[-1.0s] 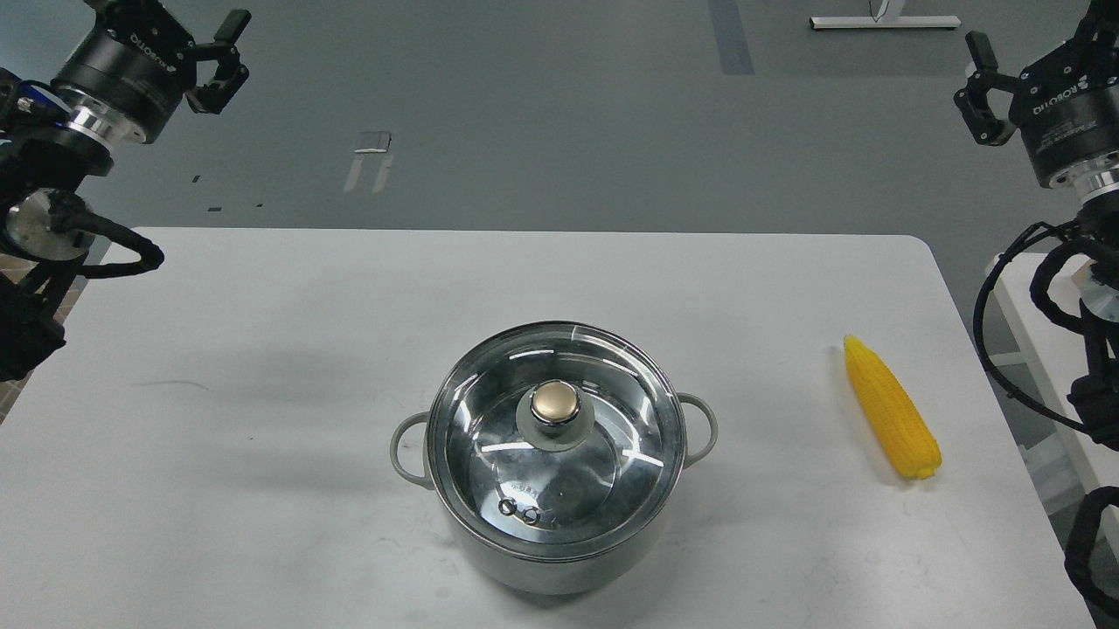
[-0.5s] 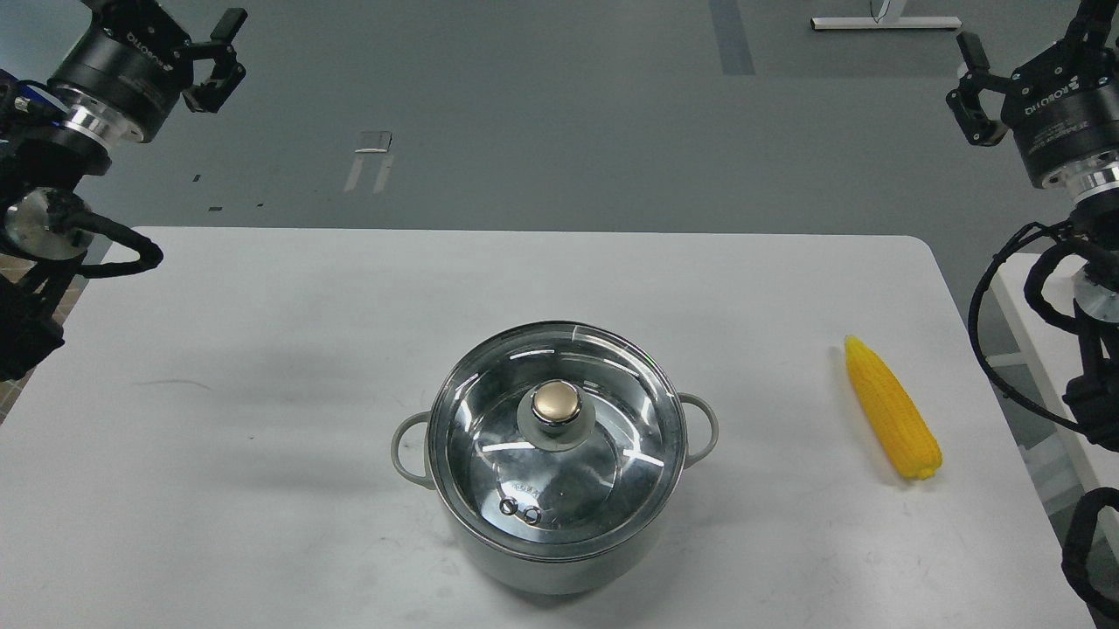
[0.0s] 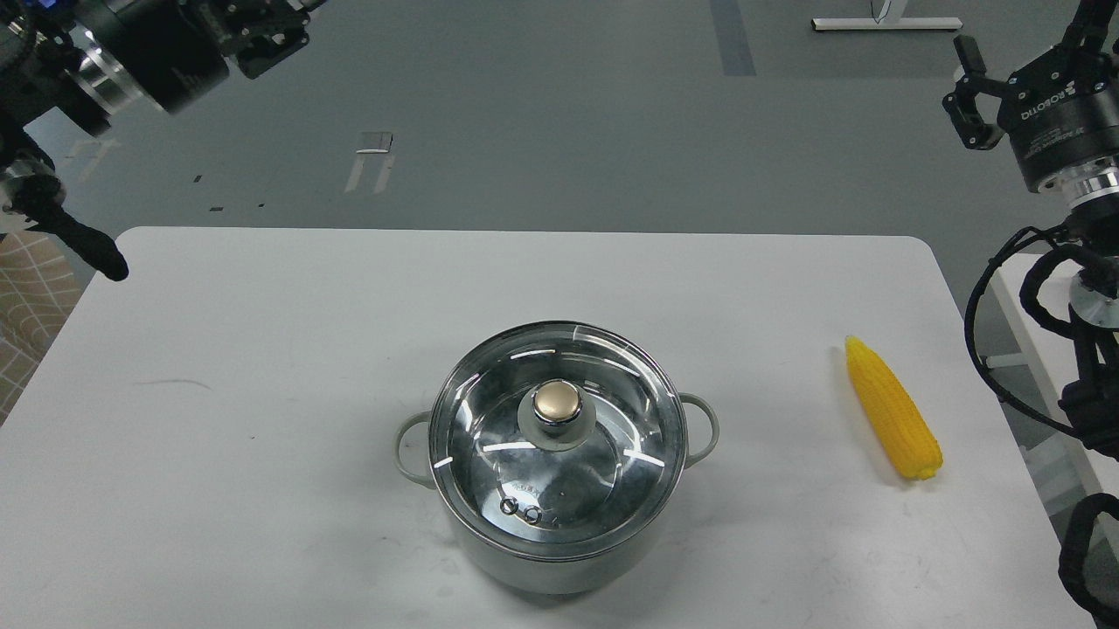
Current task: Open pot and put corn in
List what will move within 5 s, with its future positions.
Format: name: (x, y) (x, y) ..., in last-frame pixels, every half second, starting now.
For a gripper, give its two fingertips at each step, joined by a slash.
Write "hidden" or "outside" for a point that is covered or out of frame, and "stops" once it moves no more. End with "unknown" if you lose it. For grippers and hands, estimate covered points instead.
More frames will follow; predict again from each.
glass pot lid with brass knob: (556, 440) (556, 440) (556, 440) (556, 440) (557, 440) (567, 430) (441, 276) (197, 307) (183, 385) (190, 406) (203, 421)
robot's left gripper: outside (610, 214)/(574, 161) (604, 420)/(590, 336) (581, 426)/(568, 371) (577, 432)/(566, 391) (596, 417)/(590, 388) (440, 236)/(427, 217) (208, 273)/(189, 263) (193, 347)/(168, 339) (206, 375)/(169, 363) (211, 378)/(154, 363)
robot's right gripper: outside/(961, 34) outside/(967, 33) outside/(967, 43) outside/(961, 44) outside/(954, 45) outside/(954, 46) outside/(959, 45) outside/(955, 48) outside/(951, 55) outside/(943, 65) (1038, 12)/(944, 81)

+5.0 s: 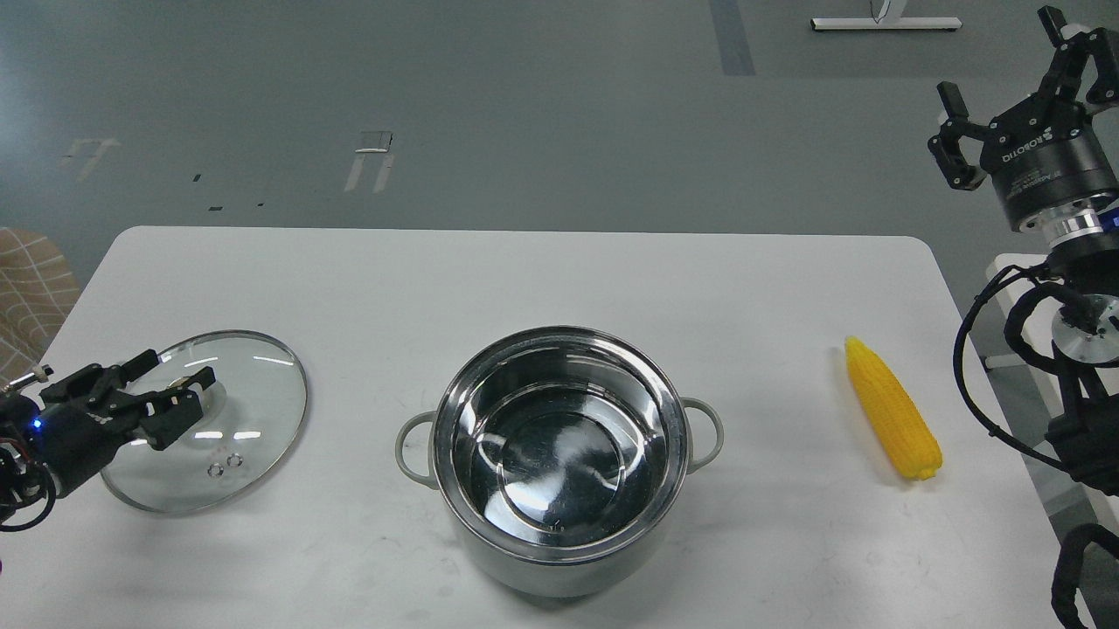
yellow corn cob: (893, 409) (893, 409) (893, 409) (893, 409) (893, 407) (899, 290) (697, 265) (565, 399) (558, 445) (573, 456) (572, 458)
robot's left gripper: (212, 381)/(155, 366) (159, 26)/(154, 79) outside outside outside outside outside outside outside outside outside
robot's right gripper: (1037, 12)/(944, 81) (1012, 43)/(970, 120) (892, 257)/(943, 271) (863, 378)/(922, 367) (868, 380)/(868, 380) (881, 272)/(881, 272) (651, 243)/(651, 243) (523, 386)/(548, 360) (507, 405)/(544, 363) (533, 190)/(580, 164) outside

